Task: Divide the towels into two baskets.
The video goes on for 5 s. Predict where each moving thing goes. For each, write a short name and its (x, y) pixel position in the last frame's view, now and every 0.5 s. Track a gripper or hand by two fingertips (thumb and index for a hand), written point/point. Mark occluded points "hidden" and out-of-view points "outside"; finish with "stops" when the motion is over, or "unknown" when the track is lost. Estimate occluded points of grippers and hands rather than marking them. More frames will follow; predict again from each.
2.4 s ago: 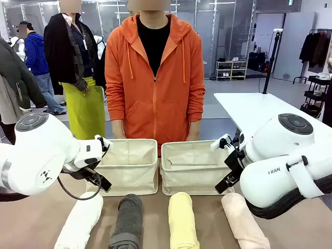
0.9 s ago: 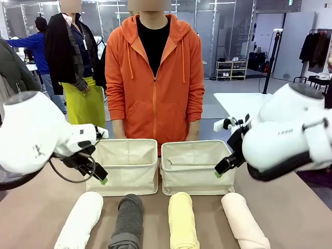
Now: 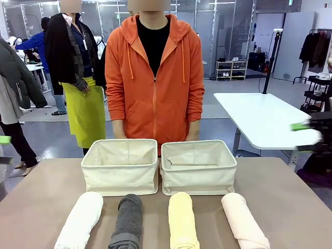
hand on the left: (127, 144)/(123, 151) (126, 138)/(124, 144) (125, 132)/(124, 136) (126, 128)/(125, 133) (128, 129)/(125, 137) (130, 129)/(125, 140) (127, 128)/(122, 140) (125, 129)/(120, 140) stops
hand on the right: (186, 145)/(189, 152) (188, 145)/(191, 152) (190, 145)/(192, 152) (193, 145)/(196, 152) (199, 144)/(201, 152) (204, 144)/(207, 152) (193, 145)/(196, 152) (187, 144)/(190, 152) stops
robot's left gripper: (14, 144)/(17, 161) outside outside outside outside outside (3, 161)/outside (46, 185)/(28, 192) (74, 196)/(54, 197) (86, 205)/(64, 205) (93, 217)/(70, 217)
robot's right gripper: (289, 149)/(285, 129) outside outside stops

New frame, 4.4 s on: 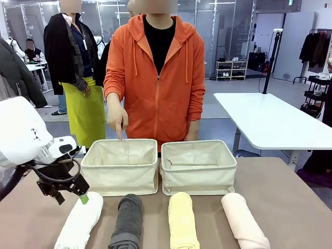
rolled white towel: (80, 223) (82, 223) (84, 224) (86, 223) (86, 223) (86, 223) (82, 214) (85, 198) (87, 182) (97, 169) (111, 156)
hand on the left: (125, 129)/(120, 141) (124, 129)/(120, 142) (124, 130)/(119, 142) (125, 130)/(119, 142) (126, 130)/(120, 142) (127, 130)/(120, 143) (127, 130)/(121, 143) (128, 131)/(122, 143) (129, 131)/(122, 143) (128, 133)/(122, 144) (128, 137)/(123, 146)
robot's left gripper: (85, 202)/(63, 202) (91, 215)/(68, 215) (96, 225)/(77, 225) (93, 227)/(86, 227) (95, 225)/(85, 225) (95, 225)/(85, 225) (91, 215)/(82, 213) (90, 190)/(86, 182) (92, 186)/(90, 177) (103, 163)/(105, 153) (121, 154)/(123, 146)

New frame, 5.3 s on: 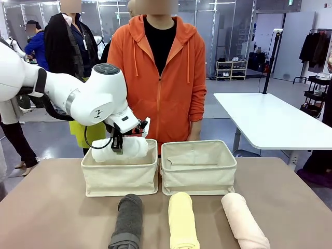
rolled white towel: (120, 149) (124, 154) (129, 166) stops
hand on the left: (128, 140)/(123, 147) (126, 144)/(122, 151) (124, 144)/(120, 151) (124, 144)/(120, 151) (126, 144)/(122, 151) (128, 144)/(124, 150) (128, 143)/(125, 150) (129, 143)/(126, 150) (134, 143)/(130, 150) (141, 143)/(137, 150) (147, 143)/(143, 150)
hand on the right: (186, 145)/(189, 152) (185, 145)/(188, 152) (184, 145)/(187, 152) (184, 145)/(187, 152) (185, 145)/(188, 152) (186, 145)/(189, 152) (185, 145)/(189, 152) (185, 144)/(188, 152) (190, 137)/(192, 144) (197, 125)/(198, 132) (202, 125)/(209, 136)
robot's left gripper: (121, 153)/(122, 145) (123, 157)/(126, 143) (123, 157)/(126, 140) (123, 157)/(127, 141) (123, 157)/(127, 141) (123, 151)/(126, 136) (84, 141)/(87, 132) (2, 156)/(4, 158) outside outside outside

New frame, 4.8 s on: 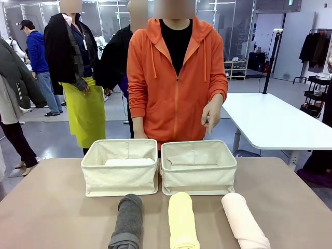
rolled pale pink towel: (244, 223) (244, 223) (244, 223) (244, 223) (244, 223) (244, 223) (244, 223) (244, 223) (246, 223) (257, 214) (259, 215)
hand on the left: (147, 143)/(144, 150) (147, 143)/(143, 150) (145, 142)/(141, 150) (132, 141)/(128, 149) (125, 141)/(121, 148) (126, 141)/(122, 148) stops
hand on the right: (203, 124)/(210, 135) (200, 126)/(207, 138) (196, 128)/(202, 141) (192, 128)/(199, 142) (189, 129)/(196, 143) (188, 129)/(196, 143) stops
robot's right gripper: outside outside outside (321, 182)/(308, 165) (288, 195)/(269, 186) (264, 199)/(243, 193) (251, 213)/(229, 208) (244, 219)/(229, 216) (238, 217)/(235, 217) (247, 206)/(238, 208) (249, 203)/(240, 206)

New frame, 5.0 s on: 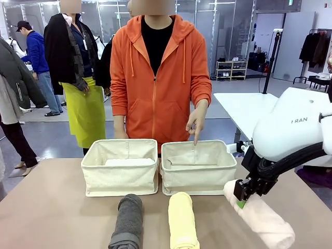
rolled pale pink towel: (259, 215) (258, 198) (211, 148) (200, 143) (199, 154) (192, 166) stops
hand on the right: (187, 130)/(195, 145) (187, 130)/(196, 145) (187, 130)/(195, 145) (185, 141)/(190, 150) (185, 145)/(188, 152) stops
robot's right gripper: (249, 203)/(240, 206) (248, 191)/(240, 195) (200, 143)/(197, 150) (191, 142)/(191, 148) (190, 151)/(191, 159) (187, 151)/(189, 162) (187, 149)/(189, 162) (187, 149)/(189, 162) (187, 148)/(189, 161) (202, 137)/(202, 148) (242, 135)/(238, 135)

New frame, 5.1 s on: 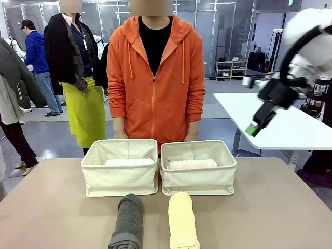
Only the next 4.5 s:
hand on the left: (128, 143)/(124, 150) (128, 143)/(125, 150) (130, 143)/(127, 150) (131, 138)/(126, 147) (130, 133)/(124, 142) (132, 132)/(125, 144) (130, 131)/(122, 142) (124, 129)/(117, 141) (122, 129)/(116, 142) (122, 131)/(117, 144)
hand on the right: (184, 144)/(187, 152) (184, 144)/(188, 152) (186, 144)/(189, 152) (194, 144)/(197, 152) (204, 144)/(207, 152) (206, 143)/(209, 151) (202, 144)/(205, 152) (189, 144)/(192, 152) (185, 144)/(188, 152) (183, 144)/(187, 152)
robot's left gripper: outside outside outside outside outside outside outside (38, 182)/(22, 196) (95, 194)/(74, 204) (127, 205)/(104, 213)
robot's right gripper: (251, 136)/(246, 133) (303, 149)/(304, 137) outside stops

